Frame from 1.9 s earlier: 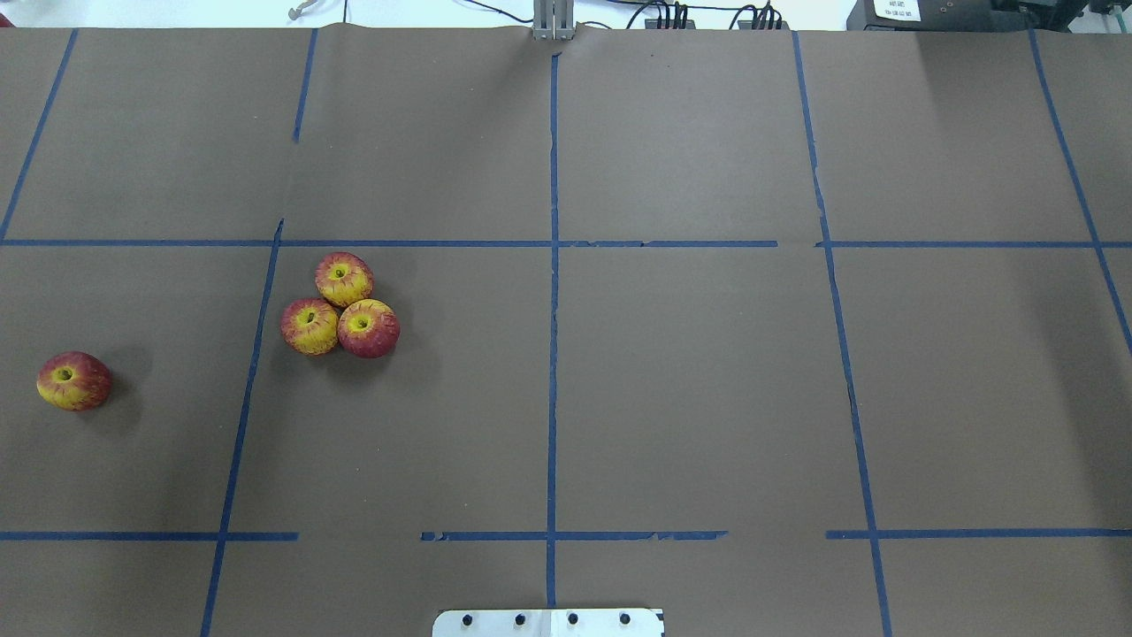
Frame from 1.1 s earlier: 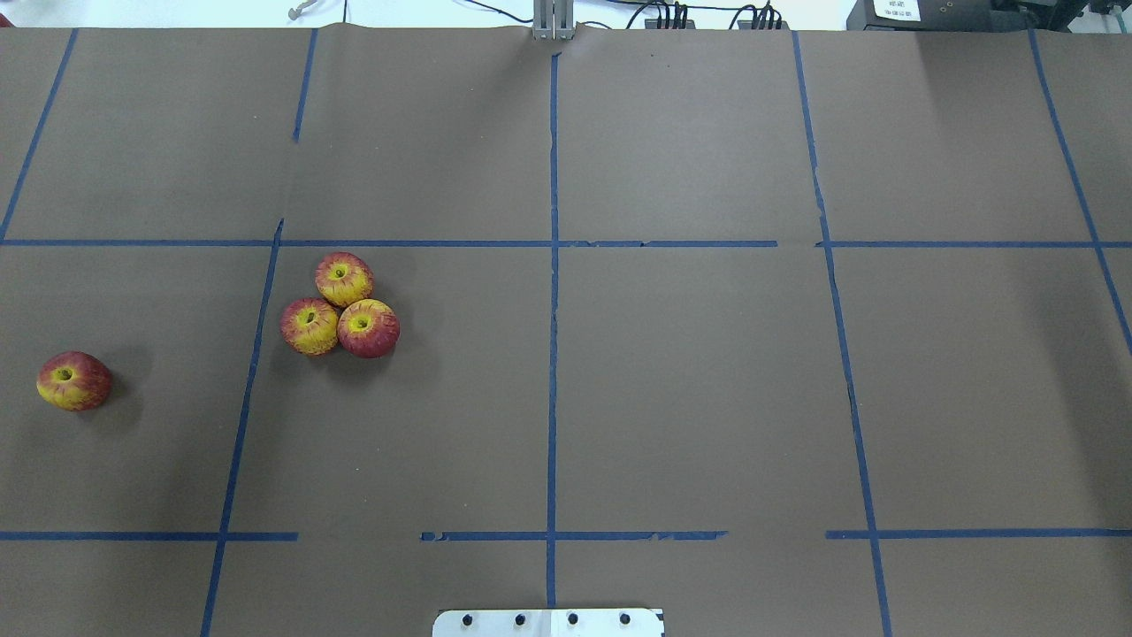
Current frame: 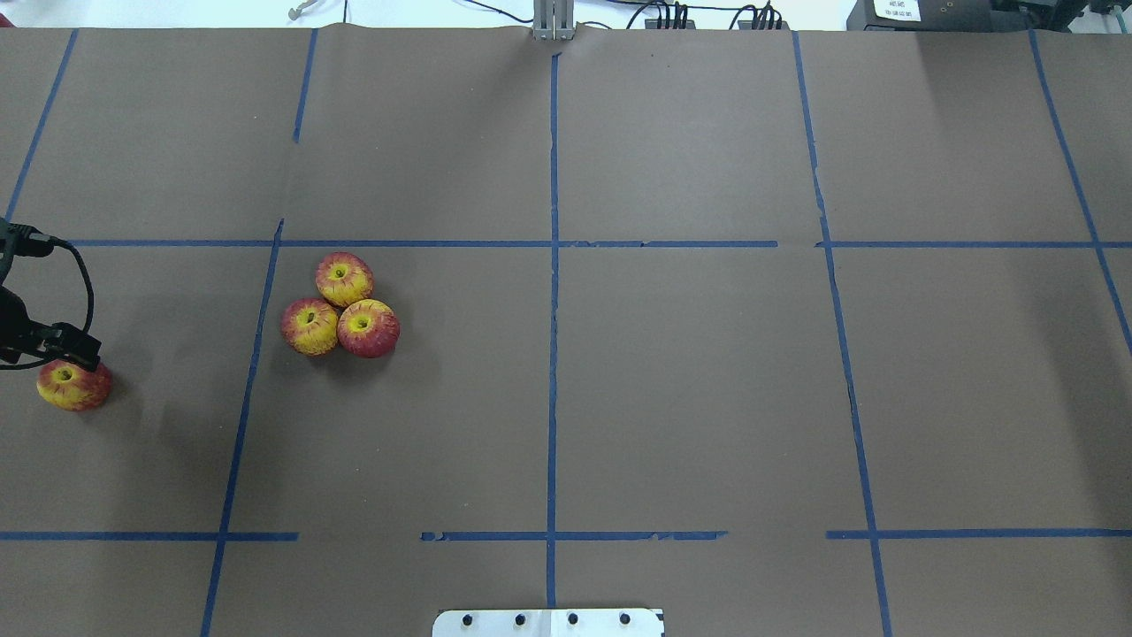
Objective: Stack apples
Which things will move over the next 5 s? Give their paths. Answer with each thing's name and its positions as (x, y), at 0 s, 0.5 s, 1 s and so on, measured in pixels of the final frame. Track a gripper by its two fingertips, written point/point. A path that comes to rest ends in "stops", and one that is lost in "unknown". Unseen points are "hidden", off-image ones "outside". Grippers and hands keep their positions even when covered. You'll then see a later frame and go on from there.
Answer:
red-yellow apple: (74, 380) (74, 380) (74, 380) (74, 380) (75, 381) (92, 377) (136, 360) (211, 310) (275, 285) (311, 303) (320, 303)
robot's left gripper: (20, 353)/(91, 362) (18, 366)/(88, 376) (27, 368)/(95, 379) (33, 380)/(100, 391) (43, 382)/(108, 394) (59, 377)/(116, 388) (102, 368)/(151, 375) (207, 317)/(257, 303) (256, 284)/(307, 270) (293, 315)/(343, 297) (304, 324)/(355, 304)

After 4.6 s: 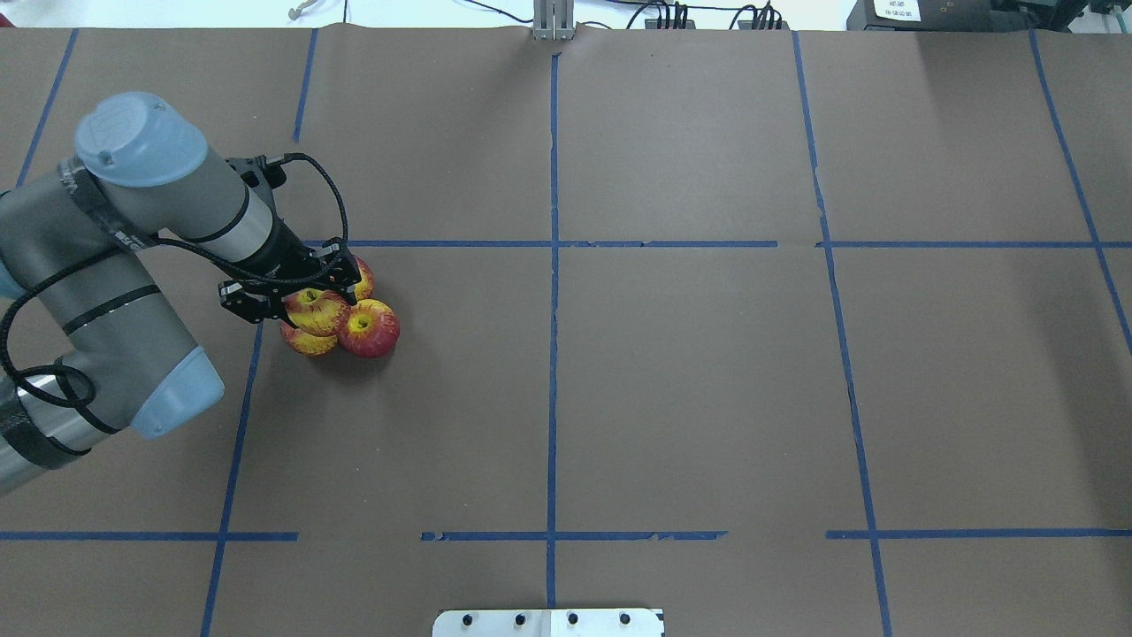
robot's left gripper: (298, 319)/(348, 300) (304, 321)/(355, 302) (305, 312)/(356, 293) (305, 311)/(357, 291) (293, 303)/(360, 278) (213, 253)/(291, 224) (18, 212)/(111, 203) outside outside outside outside

